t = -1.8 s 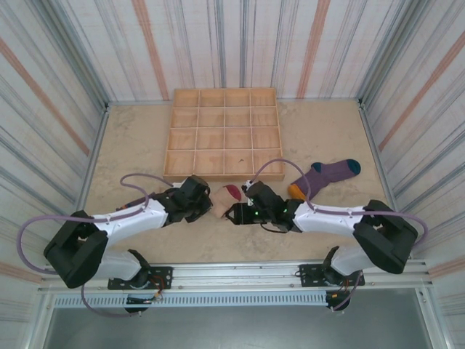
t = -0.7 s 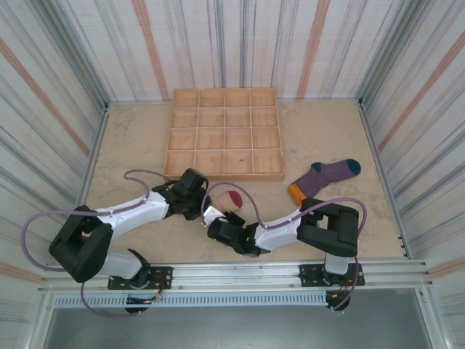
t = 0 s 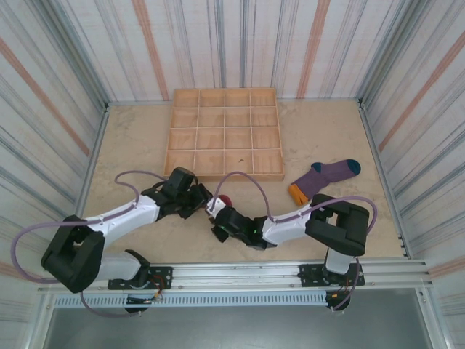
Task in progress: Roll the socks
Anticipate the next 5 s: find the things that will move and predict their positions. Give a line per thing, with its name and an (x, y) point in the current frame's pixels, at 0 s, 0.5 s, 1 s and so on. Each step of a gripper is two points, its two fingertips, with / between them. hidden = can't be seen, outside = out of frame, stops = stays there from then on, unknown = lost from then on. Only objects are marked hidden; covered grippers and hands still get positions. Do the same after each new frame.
beige sock with red toe: (218, 204) (220, 197) (226, 198) (228, 198) (229, 199) (226, 201) (225, 201) (230, 198) (237, 197) (242, 196) (246, 198)
robot's left gripper: (198, 208)/(212, 196) (201, 208)/(215, 196) (205, 205)/(218, 195) (212, 204)/(225, 196) (221, 198)/(223, 196) (218, 203)/(220, 202) (217, 209)/(219, 208) (214, 207)/(227, 199) (220, 204)/(233, 197) (232, 199)/(241, 195) (241, 198)/(244, 197)
robot's right gripper: (212, 218)/(213, 217) (218, 211)/(219, 210) (226, 210)/(227, 210) (227, 209)/(228, 210) (233, 209)/(238, 211) (224, 219)/(238, 210) (221, 214)/(229, 209) (230, 203)/(233, 203) (238, 201)/(240, 202) (243, 201)/(244, 203) (247, 201)/(254, 206)

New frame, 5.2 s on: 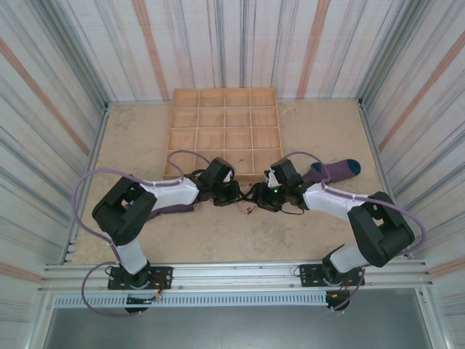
beige sock with red toe: (247, 199) (247, 201) (245, 201) (250, 202) (263, 182) (268, 164) (267, 161) (264, 161) stops
robot's left gripper: (241, 199)/(244, 198) (241, 202)/(243, 201) (239, 201)/(242, 201) (233, 203)/(246, 200) (223, 189)/(239, 185) (196, 199)/(217, 191) (189, 208)/(209, 200) (189, 209)/(209, 200) (197, 209)/(216, 200) (212, 204)/(231, 196) (218, 205)/(236, 197)
robot's right gripper: (245, 199)/(256, 204) (245, 201)/(262, 202) (244, 202)/(252, 203) (249, 203)/(250, 203) (266, 183)/(268, 184) (274, 160)/(275, 160) (265, 162)/(267, 162) (262, 162)/(264, 162) (256, 154)/(277, 159) (278, 172)/(300, 177) (286, 193)/(305, 196)

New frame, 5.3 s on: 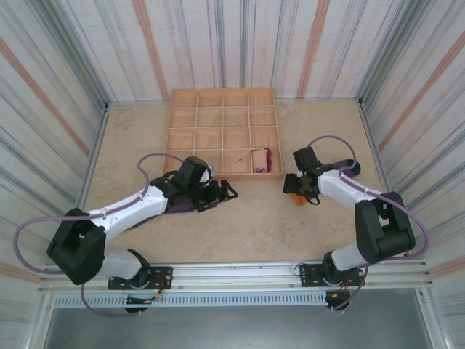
purple sock with orange cuff: (322, 178) (315, 182) (280, 202) (277, 204) (274, 206) (270, 208) (270, 208) (270, 207) (271, 206) (273, 205) (275, 204)
robot's left gripper: (218, 204)/(236, 196) (217, 205)/(235, 197) (212, 207)/(231, 198) (211, 221)/(227, 213) (222, 224)/(237, 218) (221, 221)/(238, 214) (221, 221)/(237, 215) (223, 220)/(236, 215) (226, 226)/(239, 222) (230, 227)/(241, 224) (235, 223)/(245, 220)
robot's right gripper: (286, 187)/(303, 190) (285, 194)/(288, 194) (254, 224)/(258, 223) (235, 234)/(252, 227) (245, 241)/(254, 236) (248, 247)/(253, 244) (248, 242)/(248, 242) (249, 236)/(249, 236) (250, 235)/(250, 235) (250, 232)/(250, 232) (250, 226)/(250, 226)

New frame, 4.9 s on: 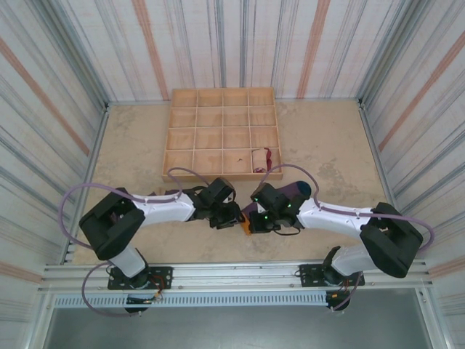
purple sock with orange cuff: (275, 204) (277, 203) (275, 202) (259, 201) (256, 202) (252, 203) (248, 204) (254, 205) (260, 205) (267, 205) (273, 207)
robot's left gripper: (234, 224)/(244, 221) (240, 220)/(247, 218) (242, 216)/(244, 215) (225, 218)/(227, 217) (217, 223)/(218, 223) (213, 224)/(215, 223) (202, 219)/(217, 211) (199, 221)/(213, 213) (207, 223)/(218, 217) (217, 221)/(228, 217) (231, 217)/(240, 214)
robot's right gripper: (250, 228)/(250, 228) (253, 226)/(253, 226) (249, 223)/(255, 222) (234, 232)/(248, 219) (218, 236)/(228, 222) (217, 227)/(217, 227) (218, 229)/(218, 228) (224, 221)/(225, 221) (231, 217)/(231, 217) (240, 221)/(240, 222) (244, 221)/(244, 221)

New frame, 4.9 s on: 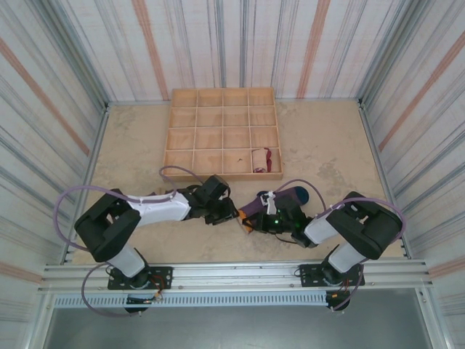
purple sock with orange cuff: (272, 207) (276, 209) (262, 207) (248, 208) (247, 208) (248, 208) (253, 207) (256, 205) stops
robot's left gripper: (229, 218)/(238, 215) (240, 213)/(242, 213) (227, 211)/(229, 210) (213, 215)/(214, 215) (214, 218)/(216, 218) (213, 219)/(215, 218) (202, 215)/(216, 208) (197, 217)/(210, 210) (215, 215)/(227, 209) (228, 214)/(236, 210) (229, 210)/(230, 210)
robot's right gripper: (244, 221)/(244, 221) (244, 220)/(244, 220) (243, 214)/(250, 216) (227, 229)/(242, 220) (216, 236)/(227, 224) (219, 227)/(221, 225) (227, 223)/(228, 222) (232, 220)/(233, 220) (238, 220)/(239, 220) (237, 217)/(237, 217) (235, 215)/(238, 217)

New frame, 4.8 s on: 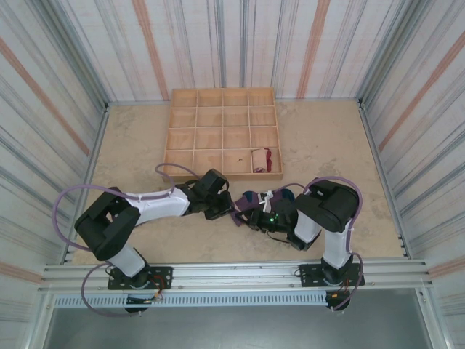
purple sock with orange cuff: (262, 204) (253, 203) (248, 205) (247, 205) (247, 206) (246, 207) (254, 202) (255, 202) (255, 203) (253, 204) (249, 206)
robot's left gripper: (232, 210)/(232, 210) (224, 212)/(225, 212) (219, 215)/(219, 215) (218, 215)/(219, 215) (217, 215)/(218, 215) (205, 217)/(218, 211) (200, 220)/(213, 213) (207, 215)/(219, 208) (218, 210)/(229, 204) (224, 210)/(233, 206) (228, 207)/(229, 206)
robot's right gripper: (237, 215)/(238, 216) (232, 215)/(239, 217) (226, 227)/(240, 220) (215, 235)/(228, 222) (221, 225)/(225, 220) (220, 225)/(221, 225) (230, 218)/(231, 218) (236, 214)/(236, 214) stops

